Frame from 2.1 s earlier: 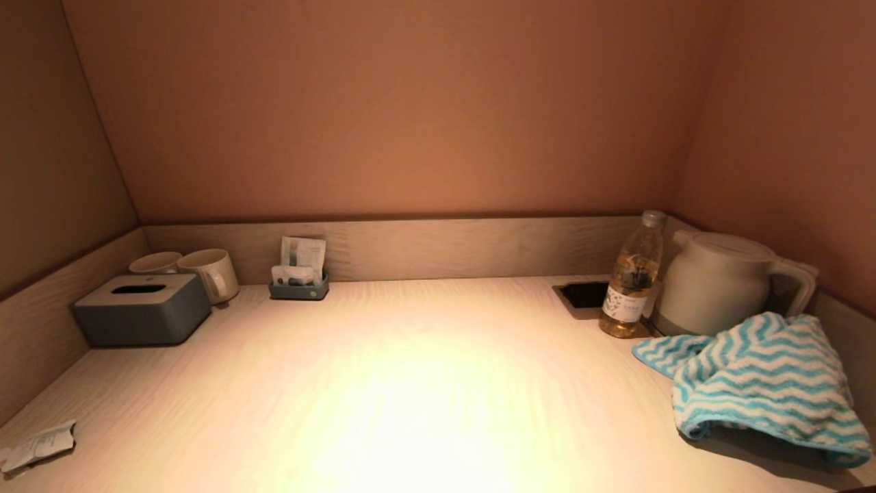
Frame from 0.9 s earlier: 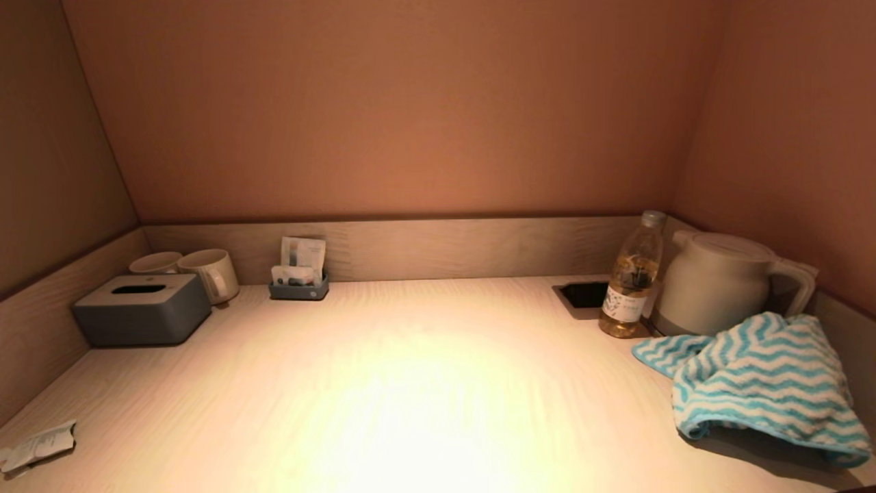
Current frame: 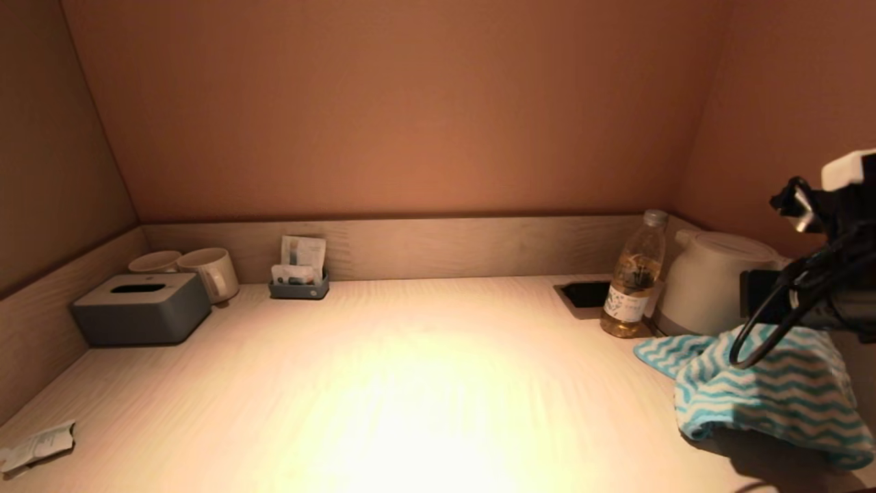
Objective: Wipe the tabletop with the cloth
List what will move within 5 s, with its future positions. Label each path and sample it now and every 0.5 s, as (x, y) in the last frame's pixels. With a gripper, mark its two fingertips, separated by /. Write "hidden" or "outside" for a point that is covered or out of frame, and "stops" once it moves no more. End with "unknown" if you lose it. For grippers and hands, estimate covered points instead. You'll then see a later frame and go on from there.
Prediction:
blue and white zigzag cloth: (761, 385) (761, 385) (761, 385) (762, 388) (757, 390) (751, 391) (708, 351) (649, 305) (556, 295) (469, 326) (440, 384)
robot's right gripper: (743, 295)/(744, 295) (754, 311)/(754, 311) (734, 322)/(792, 328) (709, 345)/(784, 356) (686, 359)/(760, 372) (716, 371)/(726, 373) (728, 325)/(732, 326) (645, 272)/(649, 272) (534, 265)/(537, 264) (451, 290)/(454, 289) (409, 366)/(412, 365)

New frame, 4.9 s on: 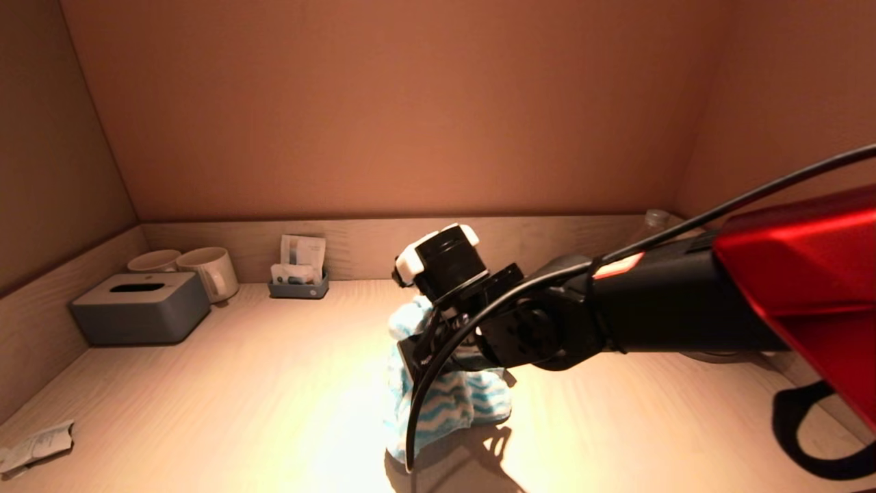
blue and white zigzag cloth: (445, 379) (426, 396) (416, 394) (469, 379) (468, 401) (439, 387) (435, 388) (451, 401) (475, 395) (509, 357) (558, 329)
robot's right gripper: (417, 347)/(419, 346) (392, 418)/(395, 416) (382, 401)/(385, 399) (454, 375)/(456, 374) (419, 422)/(422, 420) (382, 392)/(385, 391) (439, 360)/(442, 360) (448, 402)/(450, 401) (410, 377)/(412, 376) (464, 324)/(467, 323) (542, 285)/(545, 285)

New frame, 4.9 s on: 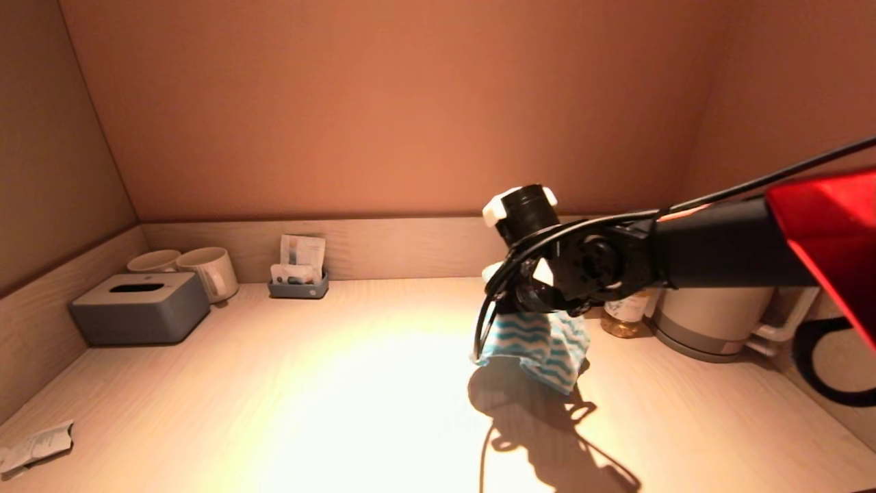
blue and white zigzag cloth: (534, 330) (625, 325) (683, 326) (690, 338) (697, 348) (699, 362) (702, 377) stops
robot's right gripper: (516, 290)/(519, 290) (634, 281)/(638, 281) (710, 287)/(713, 287) (709, 317)/(713, 318) (696, 316)/(727, 322) (691, 309)/(758, 321) (684, 304)/(772, 309) (711, 281)/(789, 281) (797, 265)/(798, 265) outside outside

